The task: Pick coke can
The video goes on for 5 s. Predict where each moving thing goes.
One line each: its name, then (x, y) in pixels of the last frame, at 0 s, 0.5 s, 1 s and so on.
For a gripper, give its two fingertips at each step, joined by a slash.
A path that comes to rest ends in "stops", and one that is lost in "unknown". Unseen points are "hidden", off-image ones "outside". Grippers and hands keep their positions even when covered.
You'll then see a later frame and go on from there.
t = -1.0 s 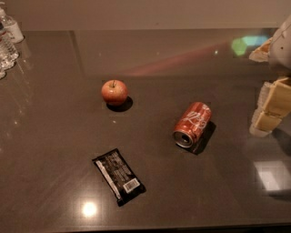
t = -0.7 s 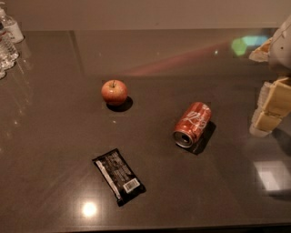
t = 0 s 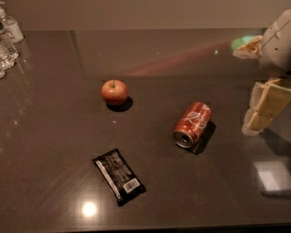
red coke can: (192, 125) (192, 125) (192, 125) (192, 125) (192, 125) (192, 124) (190, 123) (188, 122) (188, 121) (189, 115) (189, 100)
robot gripper: (234, 54)/(247, 133) (211, 63)/(239, 139) (187, 72)/(231, 144) (177, 80)/(226, 141) (167, 88)/(222, 139) (160, 97)/(216, 138) (163, 107)/(207, 138) (166, 118)/(199, 139) (167, 122)/(194, 140) (168, 114)/(195, 133) (168, 99)/(196, 119)

